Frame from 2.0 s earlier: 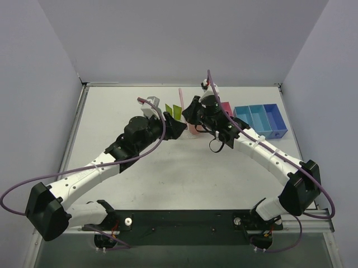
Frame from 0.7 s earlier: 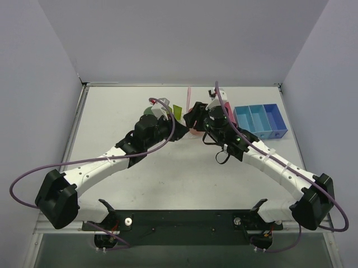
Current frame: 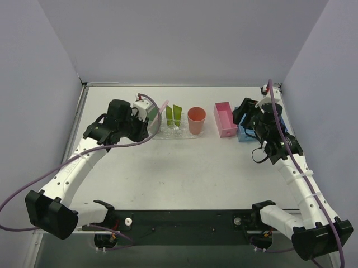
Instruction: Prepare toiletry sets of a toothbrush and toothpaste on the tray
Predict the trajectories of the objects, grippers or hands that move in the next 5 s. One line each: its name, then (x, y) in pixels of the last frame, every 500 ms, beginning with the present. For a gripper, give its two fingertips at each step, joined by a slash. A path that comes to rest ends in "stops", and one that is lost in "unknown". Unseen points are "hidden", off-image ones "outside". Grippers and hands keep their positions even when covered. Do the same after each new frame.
pink toothbrush: (158, 115) (166, 132) (170, 137) (171, 136) (171, 136) (171, 137) (170, 137) (173, 129) (175, 124) stops
robot's left gripper: (145, 133)/(148, 135) (149, 145)/(151, 148) (150, 150)/(152, 153) (151, 148)/(153, 151) (151, 149)/(153, 152) (152, 150)/(154, 153) (152, 151)/(154, 155) (147, 135)/(161, 145) (152, 128)/(162, 132) (157, 133)/(163, 135) (157, 133)/(160, 134)
robot's right gripper: (234, 112)/(247, 114) (209, 118)/(219, 119) (185, 125)/(190, 126) (180, 127)/(184, 128) (179, 126)/(182, 127) (178, 127)/(181, 128) (178, 128)/(179, 128) (188, 116)/(189, 117) (190, 112)/(190, 112) stops

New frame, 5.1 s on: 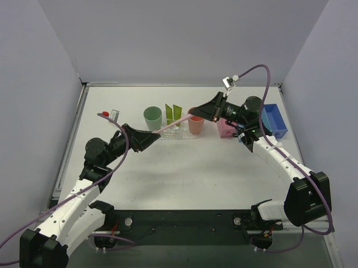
pink toothbrush: (173, 124) (173, 124) (169, 118) (154, 123) (151, 129) (153, 129) (156, 128) (158, 126) (160, 125) stops
robot's left gripper: (157, 133)/(160, 134) (157, 132)/(158, 133) (152, 130)/(154, 130) (137, 131)/(139, 130) (138, 136)/(141, 134) (142, 135)/(145, 133) (144, 132)/(147, 131) (146, 131)/(150, 130) (150, 128)/(154, 128) stops
robot's right gripper: (191, 111)/(191, 111) (191, 111)/(191, 111) (193, 112)/(194, 113) (207, 116)/(213, 116) (221, 120)/(230, 119) stops

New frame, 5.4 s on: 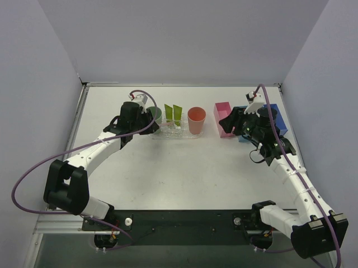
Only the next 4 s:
robot's left gripper: (154, 127)/(158, 127) (154, 127)/(159, 127) (155, 127)/(159, 127) (156, 127)/(160, 127) (157, 127)/(161, 128) (156, 128)/(162, 128) (153, 126)/(165, 127) (145, 121)/(159, 122) (119, 119)/(138, 117)
robot's right gripper: (220, 121)/(230, 121) (221, 121)/(230, 120) (221, 121)/(230, 120) (221, 121)/(230, 121) (221, 122)/(230, 122) (221, 122)/(230, 122) (221, 122)/(230, 122) (221, 122)/(231, 121) (229, 126)/(240, 125)

